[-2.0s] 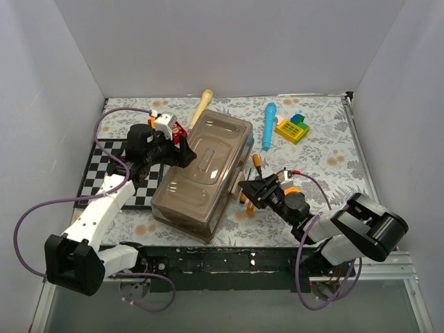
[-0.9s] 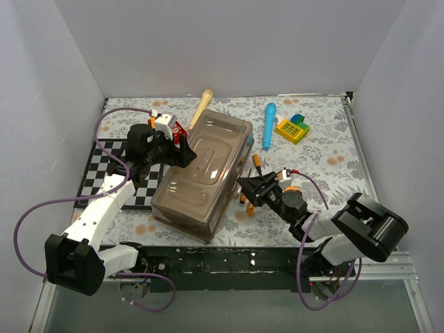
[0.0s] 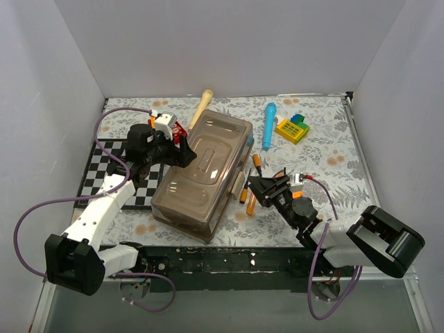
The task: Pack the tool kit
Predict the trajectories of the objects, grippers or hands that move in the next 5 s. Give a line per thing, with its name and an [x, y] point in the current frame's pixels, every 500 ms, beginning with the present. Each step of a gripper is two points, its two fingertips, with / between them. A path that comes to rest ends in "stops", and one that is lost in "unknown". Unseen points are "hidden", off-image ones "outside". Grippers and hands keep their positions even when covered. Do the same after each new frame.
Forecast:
robot's left gripper: [179, 150]/[195, 155] [179, 150]/[195, 155] [179, 150]/[195, 155] [179, 150]/[195, 154] [179, 150]/[195, 155] [179, 150]/[195, 155] [179, 150]/[195, 155] [179, 150]/[195, 155] [169, 148]/[190, 154] [182, 142]/[203, 150] [196, 153]/[213, 160]
robot's right gripper: [249, 176]/[250, 183] [244, 184]/[247, 193] [241, 181]/[243, 190] [240, 178]/[241, 187] [241, 177]/[241, 187] [241, 177]/[241, 186] [241, 177]/[241, 186] [241, 178]/[242, 188] [251, 176]/[251, 186] [265, 167]/[261, 175] [281, 185]/[288, 194]

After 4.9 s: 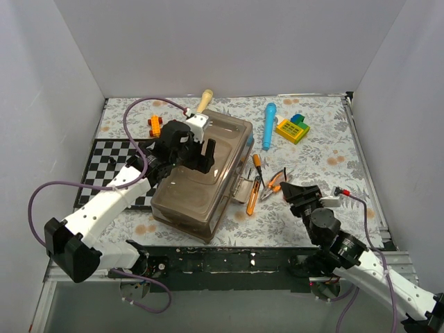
beige toolbox with translucent lid: [203, 174] [203, 174] [203, 174] [203, 174] [201, 173] [201, 173] [199, 173] [197, 172] [196, 172] [195, 172] [192, 169]
robot's left gripper: [195, 153]/[213, 161] [203, 155]/[211, 159] [203, 154]/[210, 157] [203, 154]/[209, 157] [200, 152]/[207, 156] [199, 151]/[206, 155] [197, 150]/[203, 153] [196, 147]/[201, 149] [196, 145]/[199, 147] [193, 142]/[195, 143] [182, 123]/[210, 139]
robot's right gripper: [282, 183]/[287, 191] [267, 181]/[279, 186] [248, 182]/[259, 184] [241, 181]/[251, 184] [238, 183]/[248, 185] [238, 182]/[245, 184] [236, 183]/[241, 184] [234, 183]/[239, 184] [230, 182]/[235, 184] [227, 178]/[234, 181] [221, 170]/[228, 172]

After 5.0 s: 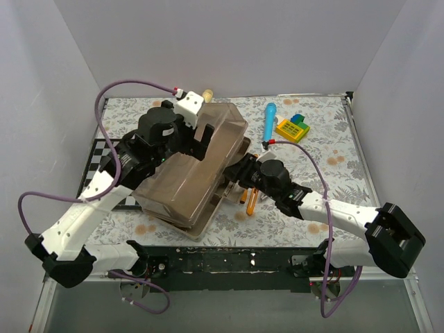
robot's left gripper: [182, 123]/[210, 139] [189, 144]/[212, 163] [177, 145]/[201, 162] [170, 146]/[197, 161] [171, 144]/[198, 159] [169, 139]/[197, 153] [155, 129]/[184, 140] [181, 136]/[207, 150] [201, 153]/[224, 168] [190, 151]/[213, 170] [184, 145]/[207, 163]

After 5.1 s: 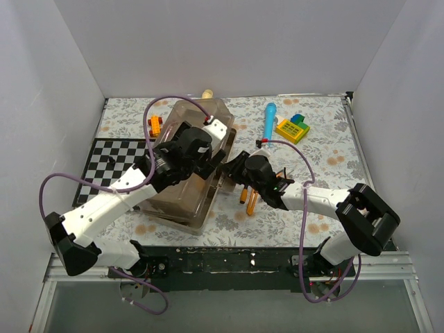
beige toolbox with translucent lid: [188, 165] [183, 160] [178, 157] [172, 156] [165, 158] [162, 160] [163, 160] [164, 160] [166, 160] [169, 160] [173, 160]
cream toy microphone: [201, 110] [201, 110] [201, 110] [201, 110] [203, 110] [207, 110] [214, 112] [215, 112] [211, 111] [209, 110] [212, 111]
robot's left gripper: [181, 143]/[205, 161] [154, 132]/[183, 145] [130, 126]/[161, 132] [101, 124]/[134, 125] [71, 111]/[109, 108] [117, 117]/[148, 120] [135, 142]/[162, 143] [142, 146]/[157, 147] [156, 147]/[157, 147] [162, 145]/[163, 145] [165, 142]/[175, 141]
robot's right gripper: [221, 167]/[225, 169] [220, 166]/[223, 168] [219, 165]/[222, 167] [219, 165]/[222, 167] [218, 165]/[221, 166] [220, 165]/[225, 167] [233, 170]/[246, 171] [248, 160]/[263, 162] [274, 165]/[289, 170] [279, 176]/[295, 181] [294, 188]/[312, 196]

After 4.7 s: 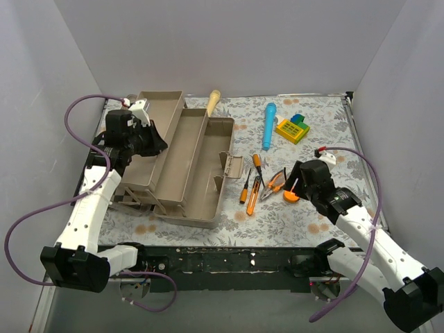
orange-handled pliers: [275, 184] [275, 184] [274, 184] [272, 182] [269, 178] stops
orange tape measure: [292, 194] [292, 194] [291, 195] [317, 162] [341, 117] [343, 110] hidden hidden hidden hidden [343, 110]
robot's left gripper: [166, 144]/[167, 144] [159, 138]/[182, 138] [150, 115]/[175, 119] [139, 119]/[166, 122] [155, 133]/[181, 138] [161, 135]/[185, 140] [162, 136]/[187, 141] [164, 143]/[189, 148] [165, 142]/[189, 147] [167, 142]/[191, 147] [168, 140]/[192, 145]
robot's right gripper: [287, 182]/[304, 188] [290, 194]/[308, 202] [286, 198]/[304, 205] [284, 194]/[298, 199] [294, 183]/[294, 183] [301, 177]/[308, 179] [308, 136]/[326, 146] [318, 109]/[336, 118] [327, 101]/[344, 111] [329, 96]/[345, 107] [287, 108]/[308, 112]

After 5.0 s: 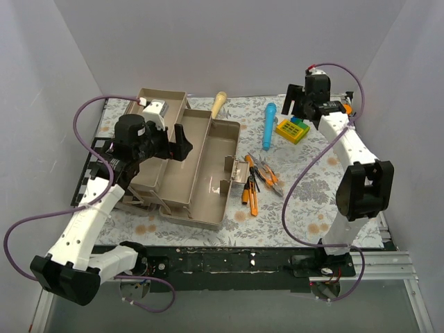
orange-handled pliers: [268, 177] [268, 177] [268, 177] [266, 183] [266, 186] [251, 185] [231, 186] [212, 186] [210, 201] stops
small orange screwdriver: [246, 189] [246, 189] [246, 189] [246, 189] [241, 188] [239, 188] stops
robot's left gripper: [168, 140]/[192, 145] [166, 143]/[190, 149] [164, 150]/[188, 155] [161, 152]/[186, 158] [160, 153]/[185, 159] [159, 152]/[184, 158] [158, 152]/[183, 158] [153, 152]/[179, 158] stops
robot's right gripper: [286, 110]/[306, 114] [276, 183]/[295, 185] [268, 190]/[279, 190] [269, 197]/[273, 197] [274, 197]/[278, 196] [268, 177]/[272, 176] [231, 177]/[235, 175] [211, 183]/[218, 180] [225, 169]/[245, 167] [280, 145]/[300, 152] [292, 121]/[310, 129]

